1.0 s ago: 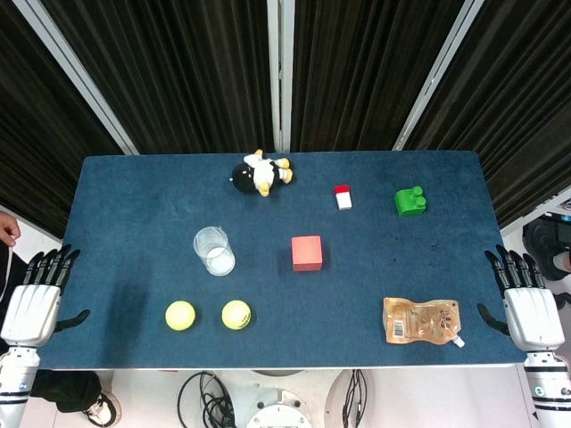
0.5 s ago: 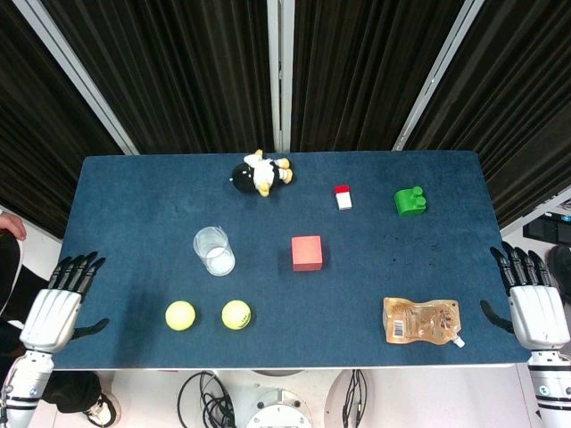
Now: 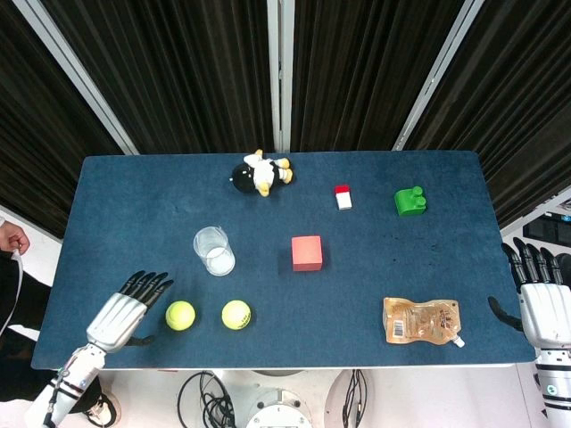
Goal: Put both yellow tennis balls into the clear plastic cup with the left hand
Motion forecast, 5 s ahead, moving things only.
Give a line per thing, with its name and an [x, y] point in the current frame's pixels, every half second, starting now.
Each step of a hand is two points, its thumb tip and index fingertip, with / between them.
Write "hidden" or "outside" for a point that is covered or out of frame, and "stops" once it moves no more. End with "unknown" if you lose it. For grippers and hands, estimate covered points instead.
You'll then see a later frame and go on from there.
plain yellow tennis ball: [180, 316] [180, 316] [177, 313] [172, 290] [191, 249] [203, 237] [218, 259] stops
printed yellow tennis ball: [236, 315] [236, 315] [236, 315] [236, 315] [236, 315] [236, 315] [236, 315] [236, 315] [236, 315] [232, 316] [223, 309]
left robot hand: [153, 338]/[173, 281] [169, 342]/[192, 292] [174, 332]/[190, 299] [173, 310]/[184, 277] [197, 266]/[204, 233] [211, 254]/[217, 223] [211, 260]/[227, 202] [212, 316]/[234, 277] [219, 334]/[253, 299] [228, 334]/[257, 307] [226, 325]/[245, 301]
right robot hand: [490, 298]/[502, 243] [492, 299]/[505, 244] [496, 299]/[511, 245] [497, 297]/[512, 243] [491, 295]/[504, 241] [492, 293]/[506, 240] [494, 293]/[509, 240] [494, 294]/[508, 241] [496, 295]/[512, 241] stops

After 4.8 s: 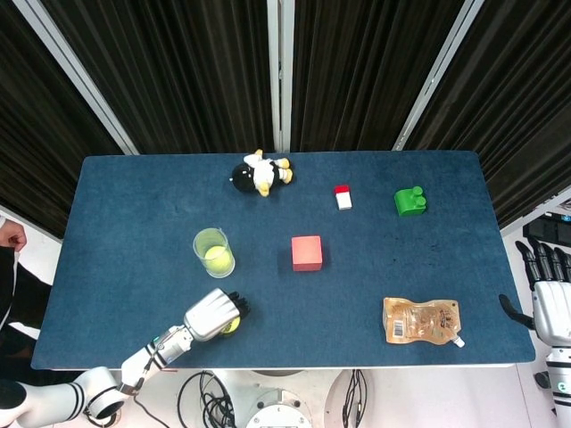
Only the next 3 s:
printed yellow tennis ball: [227, 318] [219, 296] [210, 264] [204, 239] [209, 242] [212, 248] [213, 250]
left robot hand: [227, 334]/[248, 311] [225, 312]/[241, 286] [221, 278]/[230, 255] [218, 252]/[223, 228] [218, 254]/[230, 218] [179, 267]/[189, 214] [124, 283]/[120, 226]
human hand: [14, 246]/[18, 251] [13, 243]/[17, 249] [12, 240]/[15, 244] [11, 238]/[14, 241] [11, 238]/[15, 240] stops

